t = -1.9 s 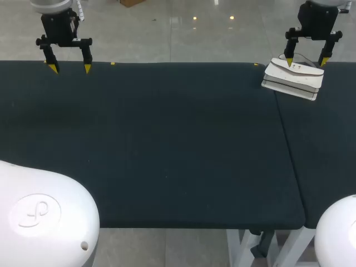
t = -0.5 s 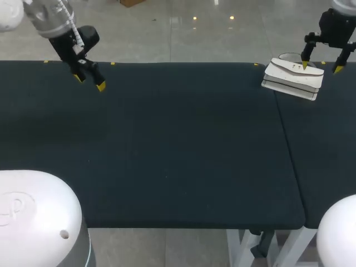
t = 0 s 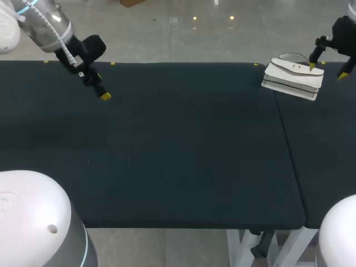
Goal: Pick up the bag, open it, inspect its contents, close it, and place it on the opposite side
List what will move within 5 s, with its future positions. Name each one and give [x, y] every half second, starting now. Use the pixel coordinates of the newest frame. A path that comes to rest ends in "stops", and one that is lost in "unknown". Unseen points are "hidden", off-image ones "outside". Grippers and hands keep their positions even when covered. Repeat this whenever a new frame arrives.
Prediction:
white handbag: [293, 78] [293, 78] [293, 78] [293, 78] [293, 78] [290, 78] [285, 78] [280, 78] [275, 81] stops
robot's left gripper: [102, 87] [102, 88] [114, 97] [118, 98] stops
robot's right gripper: [327, 72] [329, 73] [331, 78] [334, 77] [325, 79] [322, 81] [316, 83] [305, 86] [302, 87] [306, 85] [305, 85]

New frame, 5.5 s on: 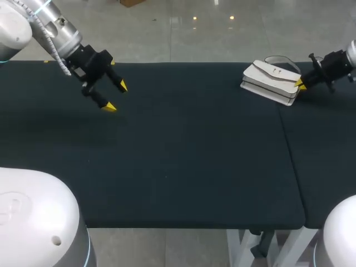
white handbag: [271, 81] [259, 86] [249, 91] [239, 95] [221, 101] [212, 106] [209, 108] [209, 108] [208, 108] [206, 107] [198, 110]
robot's right gripper: [298, 87] [287, 88] [276, 92] [273, 92] [249, 98] [238, 107] [244, 107] [239, 109] [236, 110] [234, 112] [232, 111]

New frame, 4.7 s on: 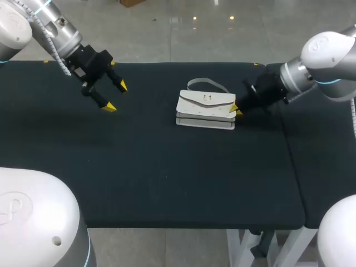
white handbag: [206, 107] [193, 112] [179, 117] [166, 122] stops
robot's left gripper: [118, 97] [118, 97] [118, 97] [118, 97] [118, 97] [118, 97] [118, 97] [118, 97] [126, 93] [130, 98] [135, 101]
robot's right gripper: [234, 111] [222, 114] [202, 122] [194, 127] [193, 127] [203, 118] [205, 112] [201, 112] [192, 117] [186, 130] [183, 137]

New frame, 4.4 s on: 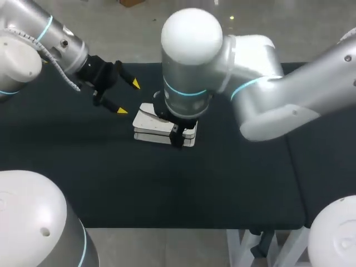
robot's left gripper: [130, 98] [134, 101] [140, 103] [144, 105] [148, 106] [149, 107] [151, 109] [153, 113] [157, 109] [157, 97] [157, 94]
robot's right gripper: [186, 129] [184, 136] [180, 139] [182, 137] [186, 133] stops

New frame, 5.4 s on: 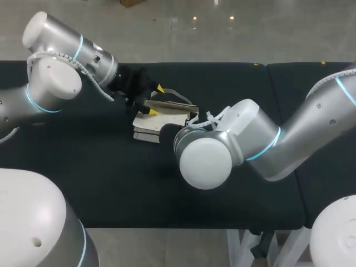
white handbag: [166, 121] [166, 120] [167, 119] [167, 118] [166, 117] [167, 115] [167, 114] [165, 112] [165, 107] [168, 103] [168, 104]
robot's left gripper: [157, 101] [163, 98] [166, 97] [166, 98] [165, 97] [168, 93] [164, 86] [159, 84] [160, 75] stops
robot's right gripper: [186, 133] [186, 133] [186, 133] [187, 132] [190, 128] [190, 117] [189, 104] [193, 98] [194, 88] [187, 87] [186, 89]

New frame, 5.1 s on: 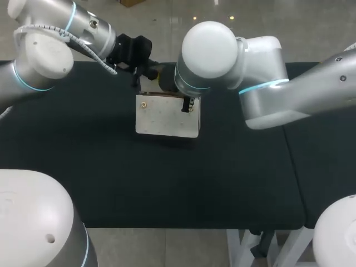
robot's right gripper: [186, 89] [185, 93] [185, 101] [183, 103] [184, 109] [184, 110] [184, 110] [184, 109] [183, 106] [183, 104] [182, 100]

